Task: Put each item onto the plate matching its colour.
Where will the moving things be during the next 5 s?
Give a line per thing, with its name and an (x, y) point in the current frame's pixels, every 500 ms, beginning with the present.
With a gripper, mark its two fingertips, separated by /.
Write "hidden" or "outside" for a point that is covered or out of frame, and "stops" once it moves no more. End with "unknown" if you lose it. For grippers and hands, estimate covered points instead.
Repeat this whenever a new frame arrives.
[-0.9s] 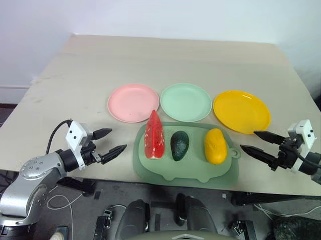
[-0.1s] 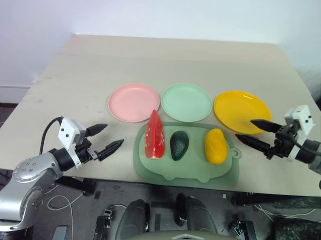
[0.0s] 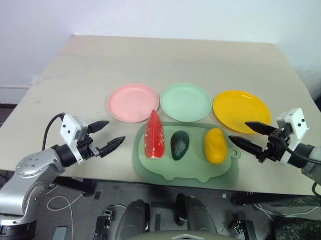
yellow mango: (215, 146) (215, 146) (215, 146) (219, 139) (227, 121) (234, 107) (234, 107) (234, 107) (229, 107) stops
dark green avocado: (179, 145) (179, 145) (179, 145) (179, 145) (179, 145) (179, 145) (179, 145) (179, 145) (175, 145) (179, 140) (185, 108)
left gripper: (109, 121)/(125, 136) (123, 122)/(137, 137) (121, 122)/(136, 136) (119, 118)/(134, 131) (113, 109)/(130, 121) (108, 101)/(126, 112) (107, 101)/(125, 112) (109, 103)/(126, 113) (109, 104)/(126, 114) (105, 107)/(122, 117) (104, 107)/(122, 118)
right gripper: (245, 122)/(228, 136) (235, 128)/(212, 138) (226, 130)/(205, 139) (224, 127)/(205, 137) (231, 113)/(213, 122) (237, 101)/(220, 110) (206, 117)/(189, 127) (194, 127)/(176, 136) (186, 131)/(167, 144) (184, 134)/(169, 143) (192, 104)/(175, 113)

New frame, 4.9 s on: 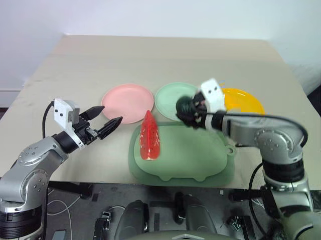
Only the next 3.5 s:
dark green avocado: (186, 109) (181, 103) (183, 106) stops
red watermelon slice: (149, 137) (149, 137) (149, 137) (150, 133) (150, 129) (145, 106) (143, 101) (141, 96)
left gripper: (105, 106)/(122, 117) (103, 110)/(122, 121) (121, 119)/(141, 130) (129, 121)/(149, 131) (137, 124)/(156, 131) (136, 105)/(153, 109) (128, 95)/(146, 98) (119, 85)/(138, 87)
right gripper: (193, 105)/(177, 115) (187, 98)/(171, 107) (201, 84)/(190, 106) (199, 95)/(187, 117) (196, 105)/(184, 127) (197, 116)/(185, 137) (211, 117)/(197, 137) (225, 119)/(209, 136)

